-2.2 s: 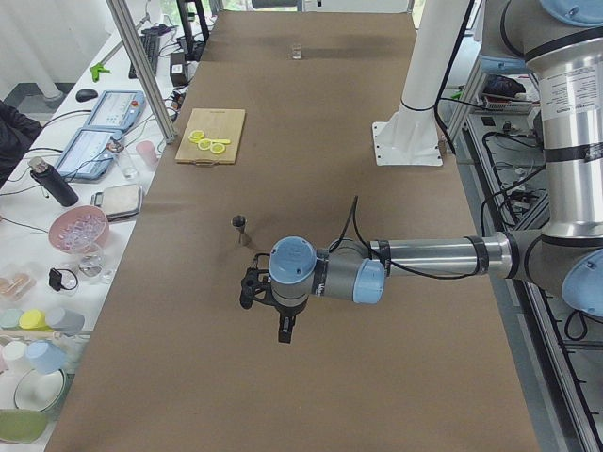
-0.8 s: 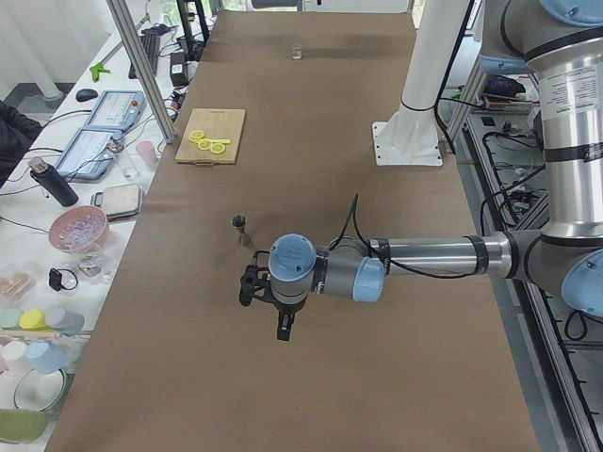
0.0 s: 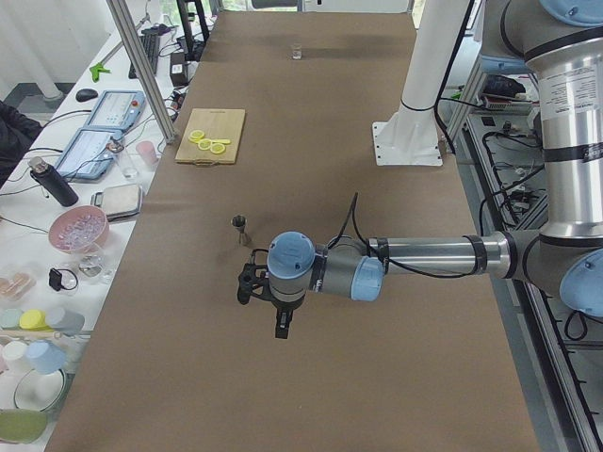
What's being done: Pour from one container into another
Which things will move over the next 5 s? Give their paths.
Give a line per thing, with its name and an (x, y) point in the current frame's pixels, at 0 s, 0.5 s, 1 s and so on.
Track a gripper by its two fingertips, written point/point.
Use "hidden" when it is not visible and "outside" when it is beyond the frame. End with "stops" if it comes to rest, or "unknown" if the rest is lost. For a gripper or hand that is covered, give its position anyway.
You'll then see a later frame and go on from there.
robot's left gripper: (283, 329)/(289, 295) (277, 325)/(282, 291) (273, 321)/(277, 287) (265, 310)/(267, 277) (262, 290)/(262, 258) (258, 266)/(257, 236) (255, 244)/(251, 218) (258, 231)/(252, 208) (252, 224)/(245, 202) (237, 224)/(229, 203) (233, 227)/(225, 206)

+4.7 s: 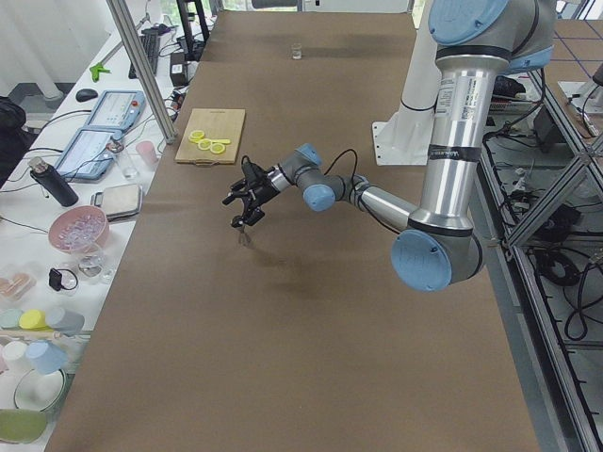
robot's left gripper: (233, 226)/(225, 205) (236, 228)/(228, 207) (239, 233)/(232, 213) (240, 236)/(232, 216) (243, 237)/(236, 219) (243, 238)/(236, 220) (242, 239)/(236, 223) (242, 240)/(236, 224) (243, 241)/(236, 225) (240, 239)/(236, 229) (238, 234)/(237, 230)
robot's right gripper: (319, 6)/outside (315, 9)/(317, 2) (311, 9)/(311, 2) (312, 21)/(306, 15) (312, 33)/(303, 26) (312, 34)/(302, 27) (308, 34)/(299, 27) (302, 35)/(292, 29) (304, 40)/(293, 34) (306, 45)/(294, 39) (302, 47)/(292, 41)

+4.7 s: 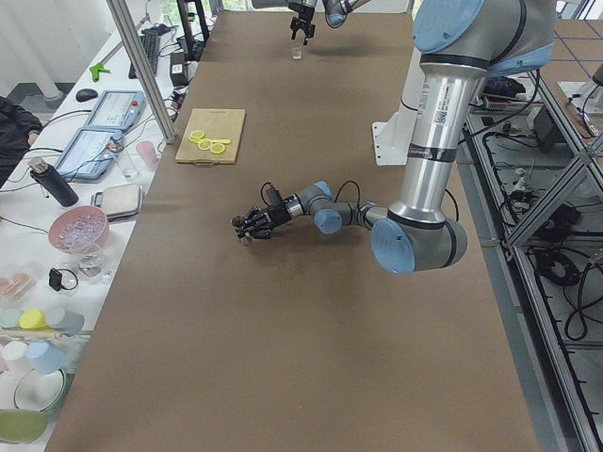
steel jigger: (241, 230) (246, 220) (250, 211) (255, 202) (265, 187) (275, 171) (283, 153) (289, 132) (294, 116) hidden hidden
robot's left gripper: (238, 236)/(237, 231) (239, 232)/(237, 228) (241, 222)/(240, 217) (253, 209)/(251, 204) (264, 193)/(263, 190) (271, 175)/(273, 172) (284, 160)/(287, 157) (292, 137)/(296, 136) (290, 115)/(295, 115) (280, 104)/(285, 104) (274, 94)/(279, 95)
robot's right gripper: (305, 46)/(294, 40) (302, 48)/(291, 42) (302, 52)/(292, 46) (302, 54)/(291, 49) (303, 52)/(292, 47) (303, 52)/(292, 47) (298, 53)/(288, 47) (299, 55)/(288, 49) (301, 57)/(291, 51) (300, 58)/(292, 54) (300, 58)/(294, 55)

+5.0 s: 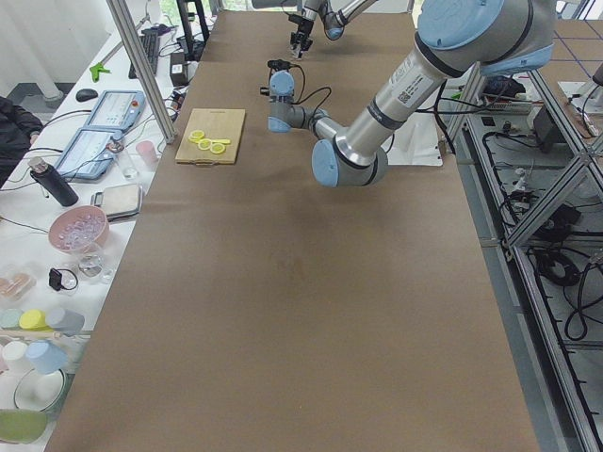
small clear glass: (297, 52) (294, 51) (290, 51) (285, 53) (283, 52) (281, 51) (280, 50) (284, 53) stops
robot's left gripper: (274, 95)/(279, 95) (276, 89)/(280, 89) (283, 84)/(287, 84) (290, 83)/(294, 83) (294, 83)/(298, 83) (294, 84)/(298, 84) (294, 85)/(298, 85) (293, 89)/(297, 89) stops
robot's right gripper: (300, 58)/(294, 55) (297, 56)/(291, 53) (293, 59)/(286, 57) (289, 63)/(280, 62) (287, 63)/(279, 64) (288, 58)/(278, 59) (287, 56)/(278, 58) (293, 60)/(284, 62) (297, 63)/(288, 65) (289, 64)/(281, 64) (287, 62)/(277, 60)

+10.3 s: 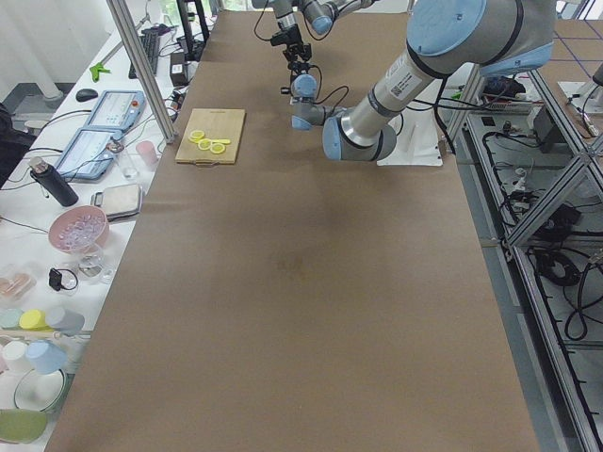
small clear glass: (301, 61) (301, 60) (301, 59) (300, 59) (299, 59) (298, 56) (296, 51) (293, 46) (291, 41) (286, 29) (286, 29)
robot's right gripper: (309, 71)/(301, 72) (311, 68)/(303, 70) (310, 68)/(302, 70) (309, 68)/(301, 70) (309, 68)/(301, 70) (307, 64)/(299, 66) (306, 58)/(298, 59) (306, 55)/(297, 55) (298, 48)/(289, 48) (292, 37)/(283, 35) (289, 35)/(282, 34)

